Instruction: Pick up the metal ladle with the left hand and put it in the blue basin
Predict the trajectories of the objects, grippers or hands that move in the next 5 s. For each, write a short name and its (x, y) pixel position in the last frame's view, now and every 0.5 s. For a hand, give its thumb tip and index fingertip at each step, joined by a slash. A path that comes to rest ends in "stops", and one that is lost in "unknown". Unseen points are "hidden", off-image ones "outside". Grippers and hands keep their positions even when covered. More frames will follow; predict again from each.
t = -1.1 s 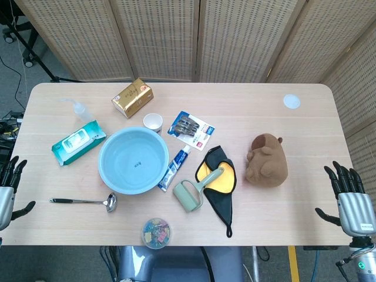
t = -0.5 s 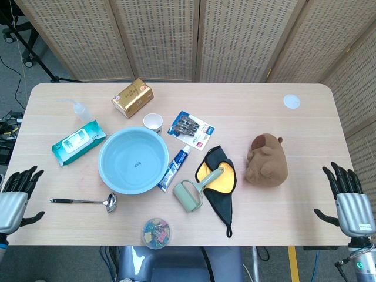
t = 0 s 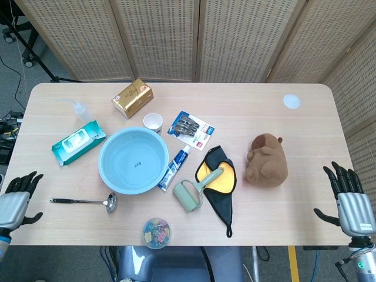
metal ladle with black handle: (86, 202) (86, 202) (86, 202) (86, 202) (86, 202) (86, 202) (86, 202) (86, 202) (88, 198) (85, 194) (92, 169)
left robot hand: (42, 213)/(42, 175) (46, 209)/(48, 176) (53, 210)/(58, 187) (61, 206)/(64, 191) (66, 204)/(68, 192) (64, 205)/(67, 194) (65, 204)/(67, 195) (66, 201)/(67, 197) (64, 197)/(66, 193) (60, 191)/(61, 186) (65, 161)/(66, 156)
right robot hand: (314, 209)/(324, 167) (315, 209)/(325, 167) (314, 210)/(325, 167) (314, 210)/(325, 167) (315, 210)/(326, 166) (316, 209)/(329, 166) (318, 209)/(331, 165) stops

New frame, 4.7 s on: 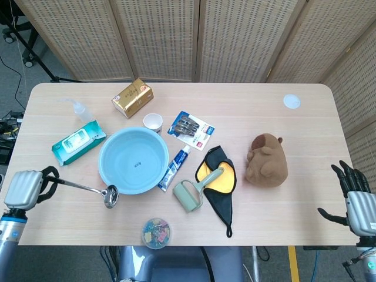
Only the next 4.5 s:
metal ladle with black handle: (83, 187) (99, 156) (115, 140) (130, 142) (135, 144) (138, 147) (139, 151) (139, 154) (132, 151) (128, 145)
left robot hand: (56, 182)/(58, 177) (70, 147)/(72, 142) (88, 131)/(89, 126) (105, 132)/(107, 127) (113, 134)/(115, 128) (121, 136)/(124, 131) (124, 139)/(127, 133) (121, 139)/(123, 134) (111, 136)/(114, 131) (106, 132)/(108, 126)
right robot hand: (318, 209)/(332, 165) (320, 208)/(334, 164) (323, 206)/(338, 163) (324, 205)/(340, 163) (325, 205)/(341, 162) (325, 205)/(342, 162) (325, 204)/(342, 162) (324, 205)/(340, 162) (322, 206)/(337, 163) (321, 207)/(335, 164)

